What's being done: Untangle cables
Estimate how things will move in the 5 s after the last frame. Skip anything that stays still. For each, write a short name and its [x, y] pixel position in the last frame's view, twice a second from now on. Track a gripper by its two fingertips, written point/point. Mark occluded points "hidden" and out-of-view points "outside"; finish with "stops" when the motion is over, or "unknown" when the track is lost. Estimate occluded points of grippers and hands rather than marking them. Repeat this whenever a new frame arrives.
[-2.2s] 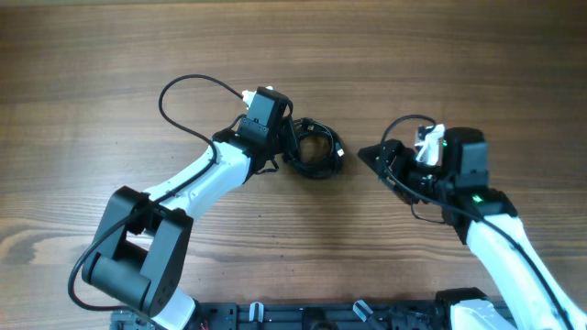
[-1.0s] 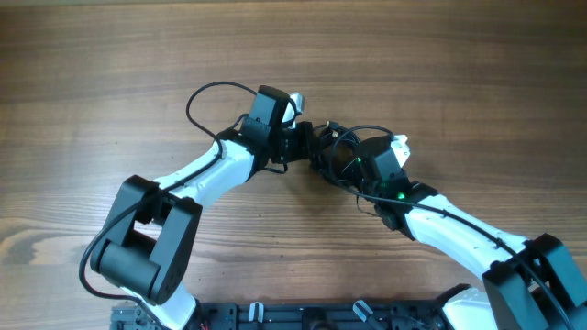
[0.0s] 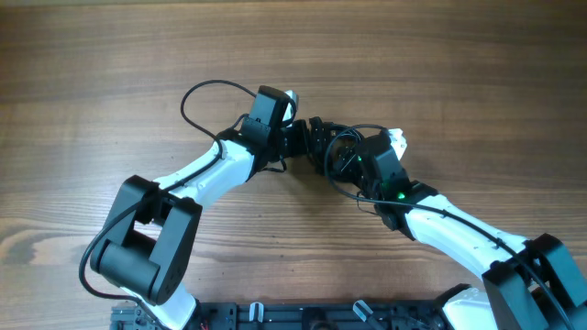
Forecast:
coiled black cable bundle: [335, 149] [333, 147] [332, 144] [329, 143] [325, 143] [321, 143] [316, 142] stops
robot's left gripper: [297, 144]/[331, 136] [290, 138]/[316, 133] [315, 150]/[315, 149] [290, 164]/[314, 148] [298, 108]/[324, 117] [301, 138]/[308, 140] [282, 149]/[314, 141] [290, 130]/[312, 133] stops
robot's right gripper: [339, 149]/[359, 165] [336, 152]/[363, 177] [333, 157]/[362, 178] [325, 162]/[355, 183] [355, 154]/[381, 182] [355, 154]/[381, 182] [342, 154]/[371, 175] [327, 168]/[344, 175] [314, 164]/[328, 166] [323, 163]/[328, 164] [321, 162]/[327, 163]

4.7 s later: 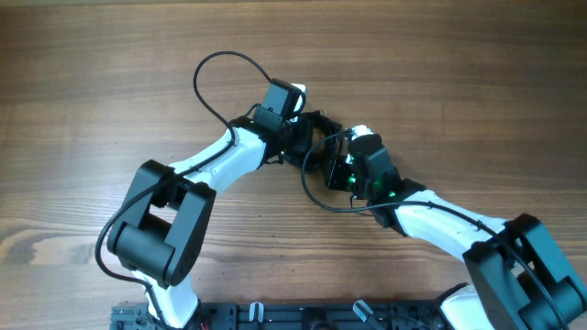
coiled black cable bundle: [315, 141] [315, 141] [315, 141] [316, 141] [328, 142] [339, 157] [346, 161] [346, 162] [346, 162] [344, 162] [343, 157]
robot's left gripper: [291, 128]/[312, 132] [291, 128]/[312, 131] [291, 128]/[312, 131] [286, 126]/[304, 129] [286, 126]/[302, 128] [282, 126]/[303, 129] [309, 136]/[330, 139] [311, 137]/[332, 141] [317, 140]/[333, 145] [324, 146]/[337, 151] [323, 145]/[336, 150]
robot's right gripper: [322, 163]/[328, 164] [320, 162]/[326, 163] [318, 163]/[318, 163] [316, 162]/[316, 162] [354, 137]/[355, 137] [363, 168]/[363, 168] [370, 174]/[373, 177] [367, 178]/[373, 183] [365, 176]/[372, 180] [365, 178]/[367, 179] [360, 177]/[361, 177]

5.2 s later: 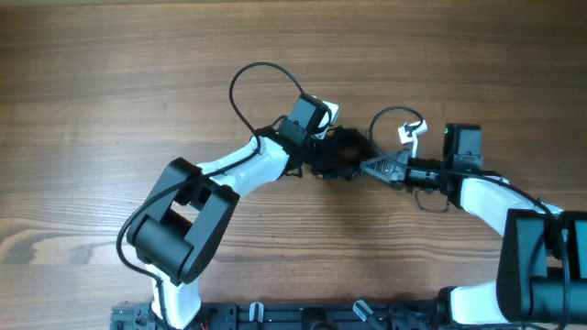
coiled black cable bundle: [343, 154] [359, 153] [363, 154] [358, 150] [352, 146] [351, 146] [349, 145] [344, 144] [339, 142] [337, 139] [333, 135]
robot's left gripper: [322, 146]/[335, 150] [337, 147]/[348, 152] [325, 139]/[337, 143] [317, 134]/[329, 138] [314, 132]/[327, 137] [314, 132]/[327, 137] [313, 131]/[326, 136] [310, 129]/[323, 134] [308, 128]/[320, 133] [305, 127]/[318, 132] [301, 125]/[314, 129]
robot's right gripper: [362, 166]/[363, 166] [404, 151]/[404, 152] [427, 159]/[427, 163] [392, 142]/[400, 147] [381, 143]/[393, 147] [381, 141]/[393, 144] [381, 144]/[392, 147] [375, 145]/[387, 144] [368, 145]/[380, 141] [364, 138]/[376, 134] [357, 130]/[370, 126]

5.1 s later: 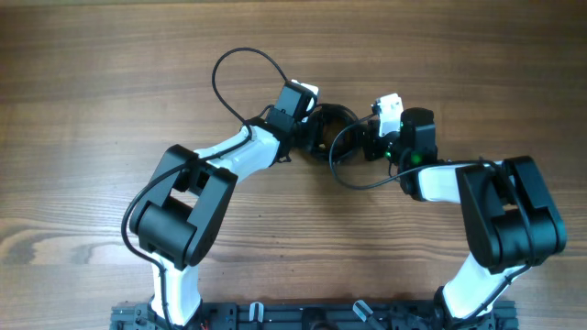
coiled black cable bundle: [332, 134] [350, 135] [351, 135] [344, 138] [335, 138] [327, 138] [322, 138] [318, 138] [321, 137] [329, 135] [331, 136]
robot's left gripper: [301, 125]/[314, 129] [313, 130]/[326, 135] [313, 130]/[324, 134] [295, 126]/[331, 134] [252, 121]/[291, 115] [259, 118]/[290, 114] [305, 126]/[312, 125] [289, 123]/[303, 123] [284, 124]/[308, 123] [309, 133]/[329, 133] [341, 147]/[359, 142]
robot's right gripper: [358, 126]/[368, 123] [417, 108]/[418, 108] [404, 134]/[418, 133] [374, 141]/[393, 140] [334, 159]/[342, 164] [310, 136]/[322, 144] [343, 130]/[367, 138] [297, 164]/[304, 167] [316, 149]/[338, 165] [359, 128]/[371, 152] [391, 142]/[415, 168]

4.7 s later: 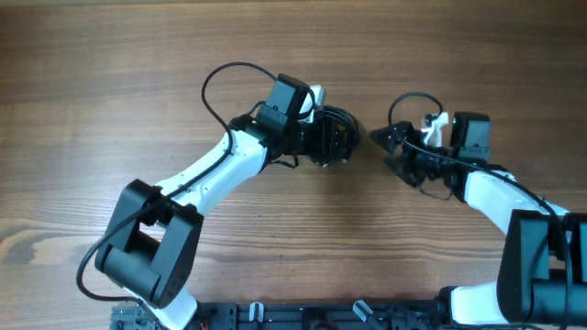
coiled black cable bundle: [331, 135] [331, 137] [331, 137] [331, 136] [341, 138] [318, 138] stops
robot's left gripper: [324, 140]/[346, 139] [338, 153]/[357, 150] [314, 140]/[320, 139] [316, 155]/[337, 146] [318, 157]/[319, 157] [275, 150]/[290, 146] [289, 128]/[309, 127] [300, 135]/[313, 134] [303, 133]/[311, 132] [307, 131]/[308, 131] [308, 130]/[308, 130]
robot's right gripper: [373, 137]/[389, 163] [386, 139]/[411, 161] [367, 140]/[387, 152] [368, 138]/[391, 151] [362, 139]/[384, 151] [313, 168]/[328, 172] [325, 164]/[334, 168] [327, 163]/[334, 166] [323, 166]/[330, 168] [324, 158]/[331, 162] [330, 159]/[335, 162]

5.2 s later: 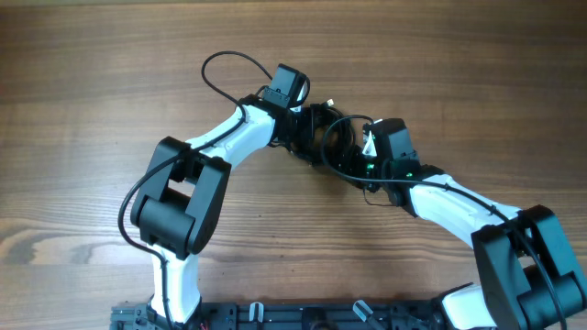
robot's right gripper: [330, 163]/[335, 166] [325, 160]/[331, 163] [329, 163]/[332, 165] [325, 151]/[328, 152] [320, 151]/[330, 153] [325, 159]/[333, 161] [327, 159]/[331, 160] [329, 153]/[330, 154] [333, 158]/[333, 158] [326, 147]/[329, 148] [313, 139]/[324, 141]

